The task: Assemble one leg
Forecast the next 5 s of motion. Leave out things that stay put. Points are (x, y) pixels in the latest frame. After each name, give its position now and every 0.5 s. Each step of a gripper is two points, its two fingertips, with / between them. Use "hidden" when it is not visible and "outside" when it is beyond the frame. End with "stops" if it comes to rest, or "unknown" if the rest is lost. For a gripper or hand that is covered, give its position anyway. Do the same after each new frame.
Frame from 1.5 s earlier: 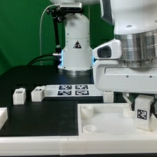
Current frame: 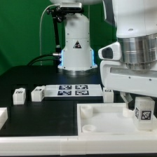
gripper: (135, 110)/outside (132, 113)/outside (134, 115)/outside (138, 114)/(152, 112) (137, 112)/(151, 115) (141, 112)/(150, 116) (142, 110)/(155, 118) (133, 111)/outside (131, 115)/outside (130, 118)/outside (138, 116)/(151, 113)

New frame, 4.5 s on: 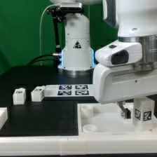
white table leg with markers: (144, 114) (144, 114) (144, 114) (143, 115) (144, 115) (144, 115) (144, 115) (144, 115) (141, 115) (133, 114) (121, 113)
white square tabletop: (114, 121) (114, 121) (114, 121) (114, 121) (114, 121) (114, 121) (114, 121) (114, 121) (112, 120) (107, 118) (99, 116)
gripper: (130, 118)/outside (138, 116)/(151, 113) (137, 114)/(151, 115) (139, 113)/(150, 117) (139, 112)/(152, 118) (131, 113)/outside (129, 116)/outside (133, 116)/(155, 111) (137, 114)/(151, 113) (128, 111)/(142, 114) (115, 108)/(126, 114)

